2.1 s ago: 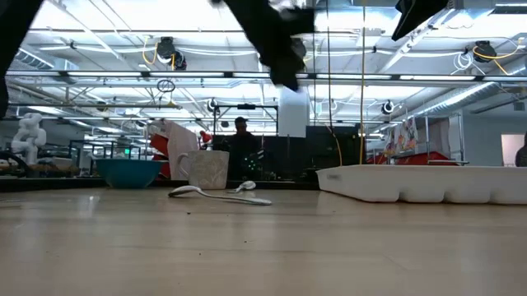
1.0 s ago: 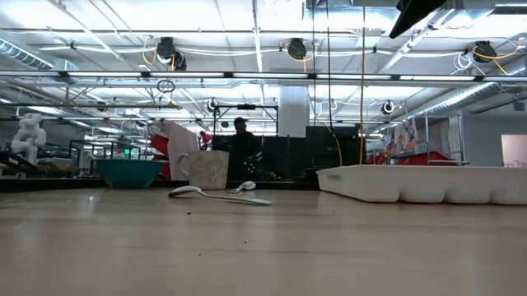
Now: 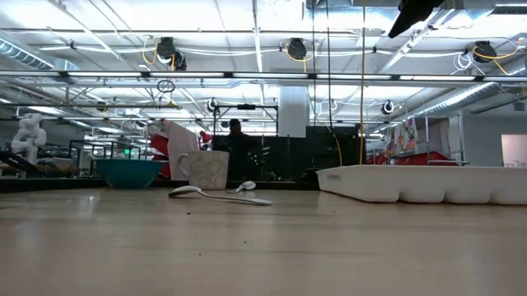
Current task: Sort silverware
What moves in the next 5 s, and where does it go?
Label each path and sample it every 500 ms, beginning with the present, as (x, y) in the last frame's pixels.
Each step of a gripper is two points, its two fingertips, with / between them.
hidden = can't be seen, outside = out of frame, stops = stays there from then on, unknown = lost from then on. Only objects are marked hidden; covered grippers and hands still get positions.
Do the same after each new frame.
silver table knife: hidden (12, 205) (42, 205) (68, 208) (72, 210) (72, 210) (75, 210) (86, 209) (89, 209) stops
robot's left gripper: outside outside outside (36, 144)/(36, 144) (86, 140)/(102, 130) (92, 197)/(125, 191) (97, 223)/(128, 225) (108, 240)/(109, 241) (136, 199)/(136, 199) (164, 143)/(164, 143) (132, 25)/(133, 24)
robot's right gripper: (391, 34)/(389, 38) (391, 34)/(389, 38) (391, 34)/(389, 38) (392, 34)/(389, 38) (395, 33)/(392, 38) (396, 32)/(391, 37) (396, 31)/(392, 36) (400, 33)/(395, 38) (400, 33)/(395, 38) (387, 39)/(382, 46) (325, 81)/(309, 92)

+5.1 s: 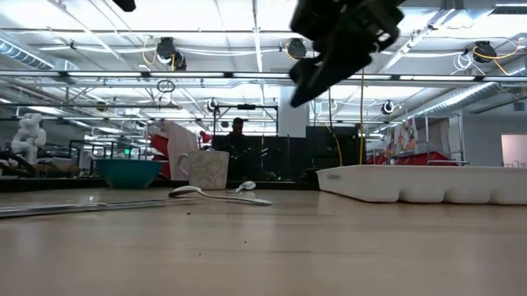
silver table knife: (92, 207) (92, 207) (92, 207) (92, 207) (95, 206) (107, 187) (128, 179) (142, 206) (140, 206) (142, 206) (152, 205)
robot's left gripper: (131, 16)/(132, 14) (86, 10)/(86, 9) outside outside outside outside outside outside outside outside outside
robot's right gripper: (314, 89)/(296, 101) (181, 56)/(171, 73) (103, 132)/(96, 134) (116, 217)/(112, 210) (140, 241)/(140, 240) (137, 191)/(137, 191) (156, 117)/(156, 117) (170, 151)/(172, 154) (92, 155)/(127, 159) (100, 227)/(136, 221) (154, 250)/(155, 250)

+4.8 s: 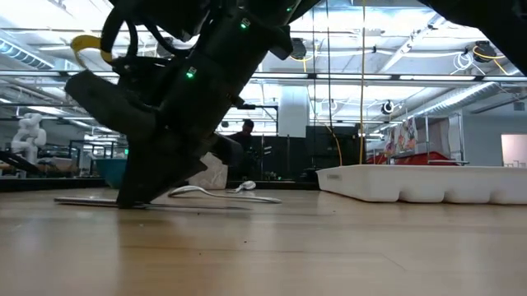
silver table knife: (148, 205) (169, 198) (236, 162) (312, 125) (384, 123) (456, 120) (450, 147) hidden hidden hidden hidden
robot's left gripper: outside outside outside outside outside outside outside outside outside outside (140, 62)/(141, 62)
robot's right gripper: (150, 247)/(157, 245) (158, 219)/(158, 219) (213, 161)/(213, 161) (312, 119)/(312, 119) (377, 80)/(377, 80) (466, 93)/(466, 93) (448, 132)/(448, 132) (429, 159)/(429, 159) (424, 184)/(424, 185) (413, 162)/(413, 162) (380, 70)/(376, 73)

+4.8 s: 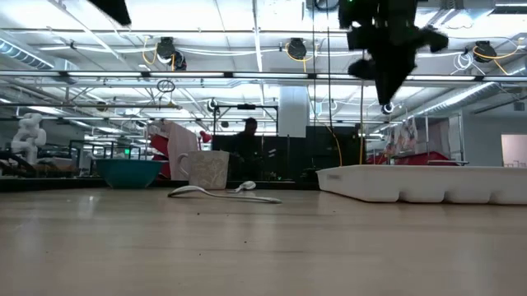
silver spoon: (223, 195) (223, 195) (223, 195) (222, 194) (229, 170) (278, 47) (284, 33) (281, 29) hidden hidden hidden
robot's left gripper: (130, 26)/(131, 26) (192, 96)/(192, 94) (216, 152)/(204, 151) (209, 207)/(195, 210) (209, 189)/(209, 189) (281, 52)/(282, 51) (288, 24)/(288, 24) (286, 20)/(286, 19) outside outside outside
robot's right gripper: (387, 109)/(386, 109) (396, 32)/(381, 45) (418, 13)/(401, 32) (423, 12)/(407, 32) (426, 13)/(412, 32) outside/(394, 5) outside outside outside outside outside

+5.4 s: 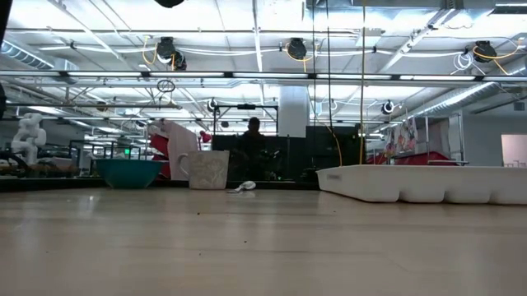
robot's right gripper: outside outside outside outside outside (401, 30)/(401, 30) (389, 42)/(389, 42) outside outside outside outside

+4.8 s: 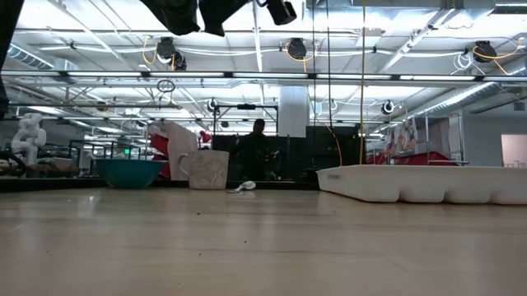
silver spoon: hidden hidden hidden hidden hidden hidden (316, 14) (329, 97) (339, 142) (341, 152) (342, 151)
robot's left gripper: outside outside outside outside outside outside outside (326, 96)/(326, 96) (341, 147)/(342, 147) (338, 149)/(338, 149) (343, 166)/(343, 165)

